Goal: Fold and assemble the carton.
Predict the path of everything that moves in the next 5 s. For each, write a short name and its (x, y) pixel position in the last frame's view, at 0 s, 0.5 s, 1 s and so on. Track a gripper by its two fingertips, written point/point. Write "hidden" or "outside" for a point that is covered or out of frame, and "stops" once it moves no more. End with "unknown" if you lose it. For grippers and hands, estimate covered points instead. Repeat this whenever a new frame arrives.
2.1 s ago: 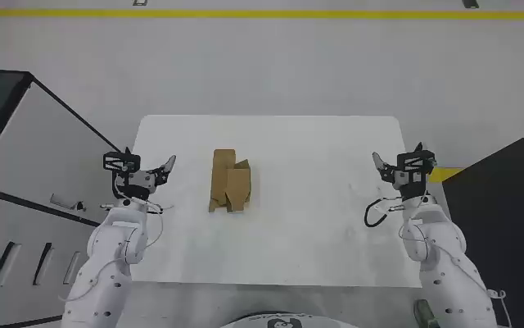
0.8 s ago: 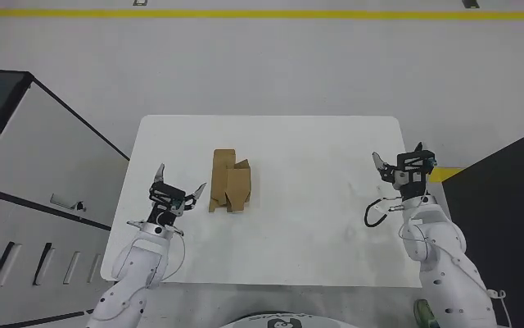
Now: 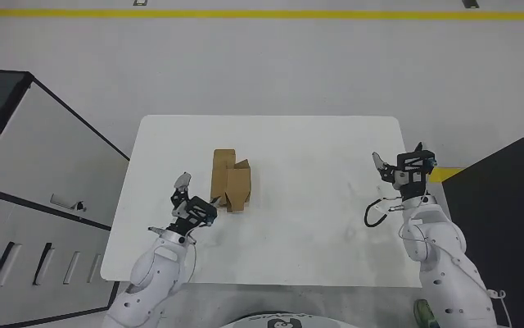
brown cardboard carton: (230, 181) (230, 181) (230, 181) (230, 181) (230, 181) (230, 181) (230, 181) (230, 180) (230, 179) (231, 174) (235, 161)
robot's left gripper: (183, 172)/(221, 198) (191, 175)/(223, 201) (199, 181)/(227, 211) (199, 183)/(227, 211) (208, 186)/(227, 205) (214, 189)/(228, 204) (215, 187)/(228, 199) (215, 187)/(229, 198) (216, 188)/(225, 195) (216, 181)/(216, 181) (221, 170)/(222, 170)

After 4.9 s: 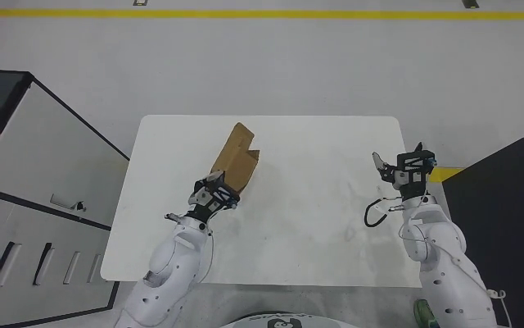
brown cardboard carton: (234, 162) (239, 157) (243, 150) (248, 148) (274, 168) (274, 151) (275, 141) (281, 138) (286, 135) (283, 136) (284, 144)
robot's left gripper: (219, 170)/(219, 170) (222, 166)/(223, 167) (219, 161)/(220, 161) (220, 159)/(221, 159) (241, 176)/(241, 176) (244, 167)/(244, 167) (241, 149)/(242, 149) (247, 151)/(247, 150) (254, 150)/(254, 149) (247, 142)/(247, 142) (236, 131)/(237, 132)

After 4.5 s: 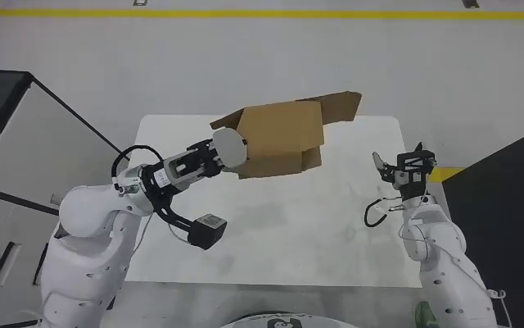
brown cardboard carton: (283, 136) (284, 144) (284, 153) (283, 153) (282, 157) (273, 162) (272, 162) (271, 162) (271, 162) (271, 162) (273, 166)
robot's left gripper: (247, 142)/(247, 142) (236, 131)/(237, 132) (246, 146)/(246, 146) (252, 148)/(252, 149) (255, 149)/(255, 149) (251, 154)/(251, 154) stops
robot's right gripper: (370, 155)/(424, 147) (370, 155)/(424, 147) (370, 155)/(424, 147) (370, 155)/(424, 147) (360, 159)/(403, 133) (364, 175)/(393, 142) (366, 176)/(387, 145) (345, 171)/(348, 143) (332, 172)/(331, 148) (323, 168)/(314, 150) (315, 168)/(304, 155)

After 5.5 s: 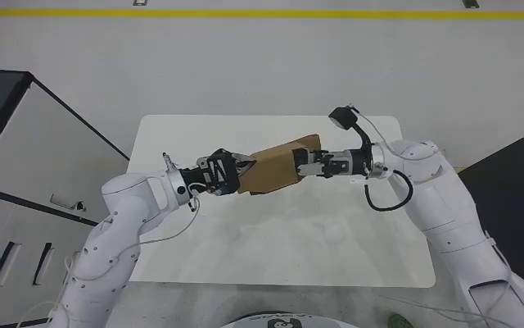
brown cardboard carton: (275, 166) (274, 167) (274, 168) (275, 168) (280, 167) (287, 164) (295, 158) (301, 154) (302, 160) (302, 170) (300, 168)
robot's left gripper: (254, 157)/(254, 158) (255, 157)/(255, 158) (254, 157)/(254, 158) (255, 159)/(256, 160) (256, 160)/(257, 161) (216, 115)/(241, 170) (206, 113)/(236, 171) (194, 117)/(226, 177) (193, 118)/(225, 178) (193, 118)/(225, 178) (200, 125)/(227, 185)
robot's right gripper: (299, 173)/(293, 162) (286, 175)/(285, 167) (285, 175)/(286, 163) (282, 177)/(282, 167) (279, 173)/(279, 173) (296, 161)/(295, 161) (305, 153)/(305, 153) (319, 155)/(319, 155) (318, 160)/(317, 160) (319, 168)/(318, 168) (314, 167)/(313, 167)

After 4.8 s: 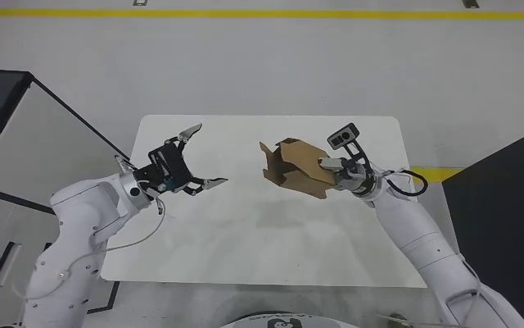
robot's left gripper: (197, 121)/(227, 182) (201, 129)/(227, 188) (216, 144)/(231, 180) (237, 165)/(238, 166) (254, 176)/(254, 176) (266, 175)/(267, 176) (270, 176)/(270, 177) (277, 183)/(277, 184) (290, 198)/(290, 198) stops
robot's right gripper: (314, 166)/(314, 166) (314, 167)/(313, 167) (314, 167)/(313, 167) (314, 167)/(313, 167) (311, 167)/(311, 167) (304, 169)/(303, 170) (302, 172)/(301, 172) (303, 171)/(303, 172) (304, 169)/(303, 169) stops

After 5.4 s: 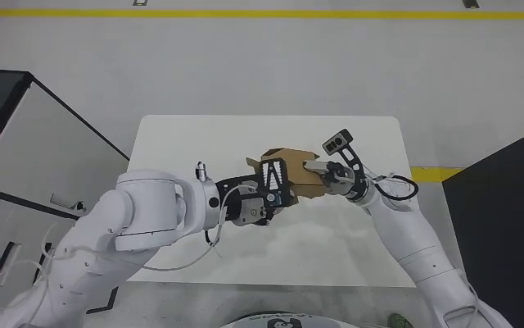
brown cardboard carton: (288, 173) (286, 170) (287, 167) (292, 168) (289, 180) (288, 184) (286, 190) (285, 195) (284, 199) (284, 203) (283, 206)
robot's left gripper: (292, 198)/(292, 199) (288, 190)/(288, 191) (284, 184)/(284, 184) (263, 167)/(263, 167) (262, 168)/(262, 168) (267, 172)/(267, 173) (262, 169)/(263, 170) (262, 171)/(262, 171) (261, 170)/(261, 170) (266, 174)/(266, 174) (265, 172)/(265, 172)
robot's right gripper: (300, 168)/(299, 169) (298, 166)/(297, 167) (296, 166)/(295, 167) (302, 166)/(301, 166) (300, 179)/(299, 179) (298, 184)/(298, 184) (297, 195)/(297, 195) (295, 200)/(295, 200) (294, 202)/(293, 203) (291, 208)/(291, 209) (292, 212)/(291, 212)

